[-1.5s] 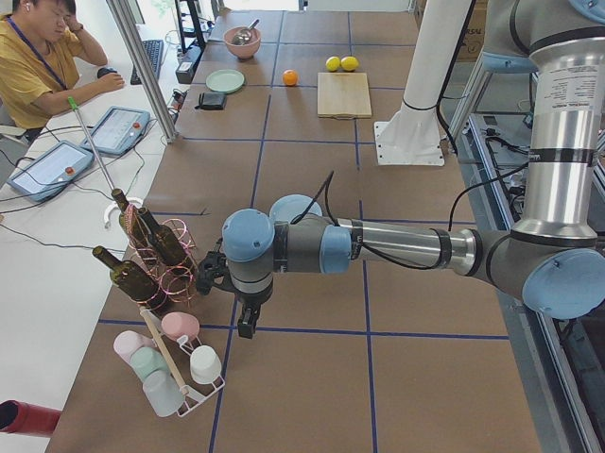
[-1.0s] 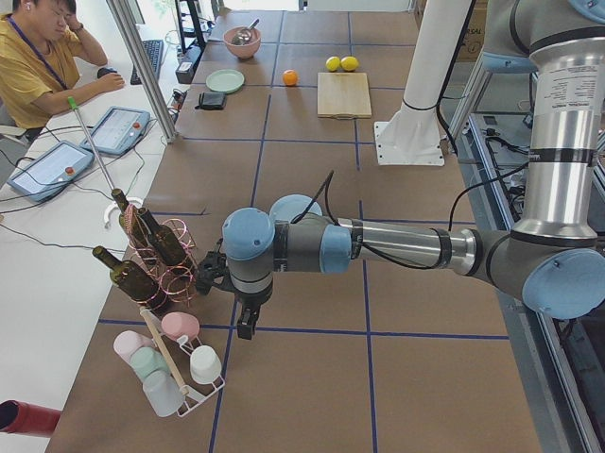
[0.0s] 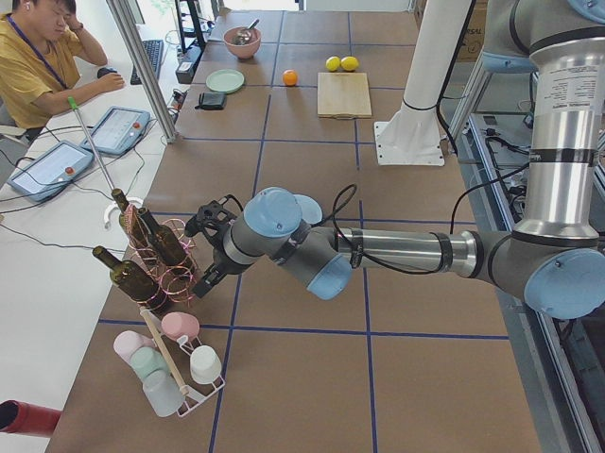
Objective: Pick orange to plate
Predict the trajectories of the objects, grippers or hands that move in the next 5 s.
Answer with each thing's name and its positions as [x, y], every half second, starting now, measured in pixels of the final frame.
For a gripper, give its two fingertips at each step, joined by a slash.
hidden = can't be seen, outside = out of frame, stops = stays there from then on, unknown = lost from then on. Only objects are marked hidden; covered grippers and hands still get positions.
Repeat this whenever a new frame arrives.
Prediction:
light blue plate: [295, 215] [295, 215] [295, 215] [295, 215] [295, 215] [293, 213] [291, 211] [284, 194] [274, 164] [263, 135] [273, 136]
robot's left gripper: [200, 290]/[226, 264] [224, 263]/[248, 242] [248, 250]/[261, 226] [264, 248]/[271, 225] [277, 245]/[282, 224] [281, 242]/[284, 226] [282, 236]/[284, 230] [282, 215]/[282, 215] [267, 174]/[267, 174] [261, 151]/[261, 151] [275, 151]/[275, 150]

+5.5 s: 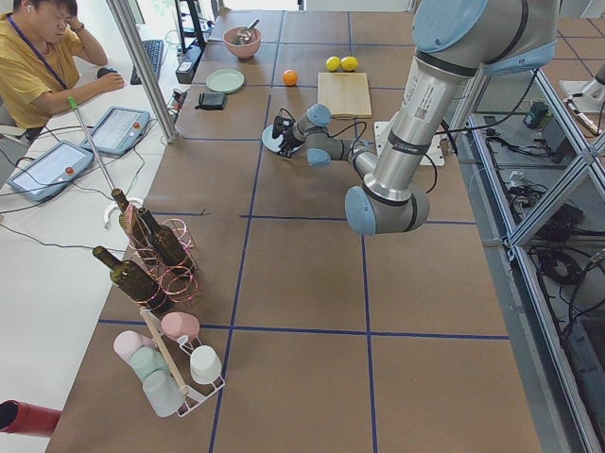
robot's left gripper: [279, 152]/[280, 150] [270, 155]/[275, 137] [236, 177]/[250, 161] [214, 236]/[230, 213] [235, 316]/[247, 284] [260, 340]/[268, 305] stops
robot's right gripper: [300, 10]/[294, 4] [300, 10]/[294, 4] [300, 10]/[294, 4] [300, 10]/[294, 3] [300, 9]/[294, 3] [296, 19]/[288, 12] [288, 48]/[283, 41] [288, 74]/[284, 64] [290, 83]/[286, 73] [293, 88]/[289, 78] [292, 89]/[288, 80]

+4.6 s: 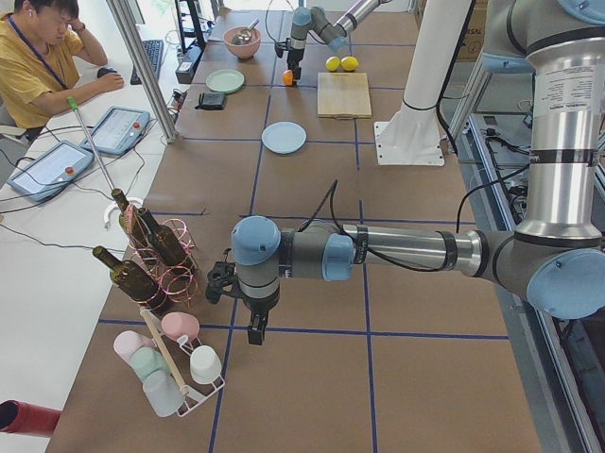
orange: [290, 77] [286, 87] [283, 98] [283, 114] [284, 131] stops
robot's left gripper: [260, 338]/[268, 303] [259, 338]/[267, 303] [259, 337]/[267, 302] [259, 337]/[267, 302] [259, 337]/[267, 302] [259, 337]/[267, 302] [259, 337]/[267, 302] [259, 337]/[268, 302] [260, 336]/[268, 301] [265, 326]/[273, 292] [267, 324]/[277, 289]
robot's right gripper: [294, 89]/[289, 79] [290, 90]/[287, 82] [282, 115]/[280, 107] [281, 135]/[281, 125] [283, 144]/[283, 133] [284, 144]/[284, 131] [273, 114]/[273, 102] [270, 52]/[265, 42] [288, 21]/[285, 12] [308, 16]/[305, 7] [311, 16]/[308, 8]

